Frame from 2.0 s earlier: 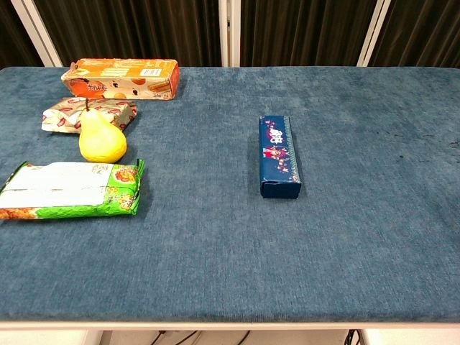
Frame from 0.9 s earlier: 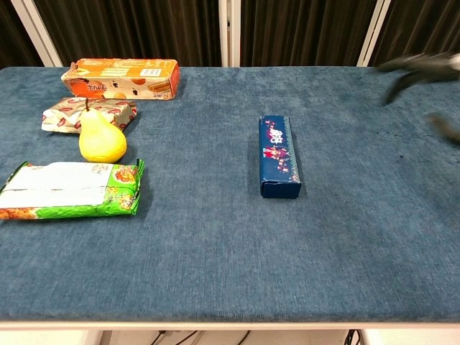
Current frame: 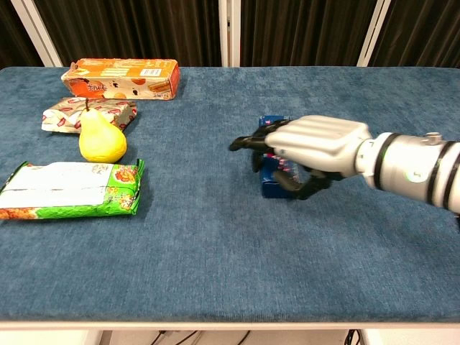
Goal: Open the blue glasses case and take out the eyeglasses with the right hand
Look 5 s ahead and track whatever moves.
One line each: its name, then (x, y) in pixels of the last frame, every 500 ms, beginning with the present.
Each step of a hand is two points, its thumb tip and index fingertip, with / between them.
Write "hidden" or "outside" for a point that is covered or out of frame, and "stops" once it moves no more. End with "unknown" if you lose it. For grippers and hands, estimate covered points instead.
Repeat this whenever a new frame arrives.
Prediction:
blue glasses case: (279, 157) (294, 151) (294, 151) (288, 160) (286, 161) (286, 161) (285, 160) (287, 160) (302, 158) (309, 155) (304, 149)
right robot hand: (276, 175)/(256, 170) (353, 162)/(332, 162) (336, 122)/(315, 125) (289, 140)/(272, 142) (310, 161)/(288, 133) (306, 159)/(288, 138) (305, 159)/(288, 139) (305, 156)/(289, 140) (321, 155)/(304, 139) (318, 134)/(305, 132) (300, 114)/(281, 75)

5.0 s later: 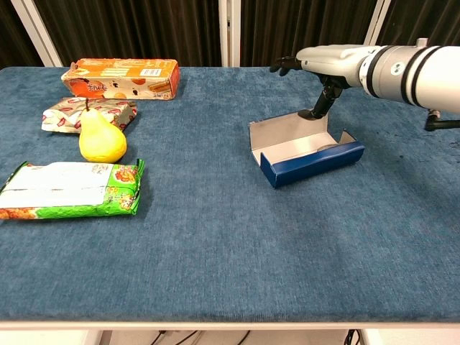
blue glasses case: (304, 149) (300, 147) (291, 138) (286, 134) (297, 133) (317, 132) (321, 132) (306, 157) (297, 163) stops
round wire-frame eyeglasses: (316, 157) (316, 157) hidden hidden hidden hidden hidden (281, 149) (278, 148) stops
right robot hand: (300, 114)/(281, 75) (334, 165)/(290, 99) (270, 148)/(233, 93) (227, 132)/(213, 115) (259, 135)/(251, 132) (337, 121)/(320, 111) (357, 146)/(338, 132) (298, 157)/(282, 151) (276, 136)/(259, 118) (283, 132)/(268, 114) (283, 135)/(269, 124)

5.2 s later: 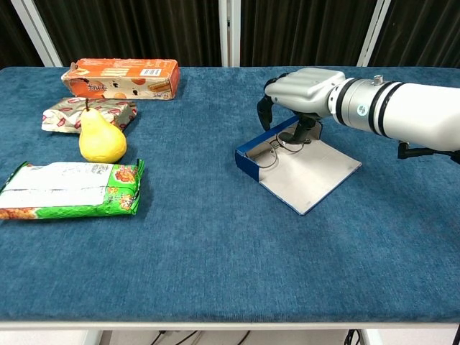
blue glasses case: (296, 162) (295, 157) (296, 141) (300, 132) (297, 136) stops
round wire-frame eyeglasses: (277, 148) (277, 141) (282, 126) (303, 133) (314, 147) (316, 149) (314, 148) (309, 144) (285, 162) (251, 193) (247, 194)
right robot hand: (280, 136)/(267, 129) (278, 129)/(268, 122) (283, 110)/(274, 102) (290, 100)/(282, 91) (290, 115)/(281, 82) (312, 133)/(303, 117) (313, 142)/(307, 135) (310, 141)/(306, 136) (290, 156)/(286, 153) (289, 167)/(267, 137) (331, 144)/(283, 72)

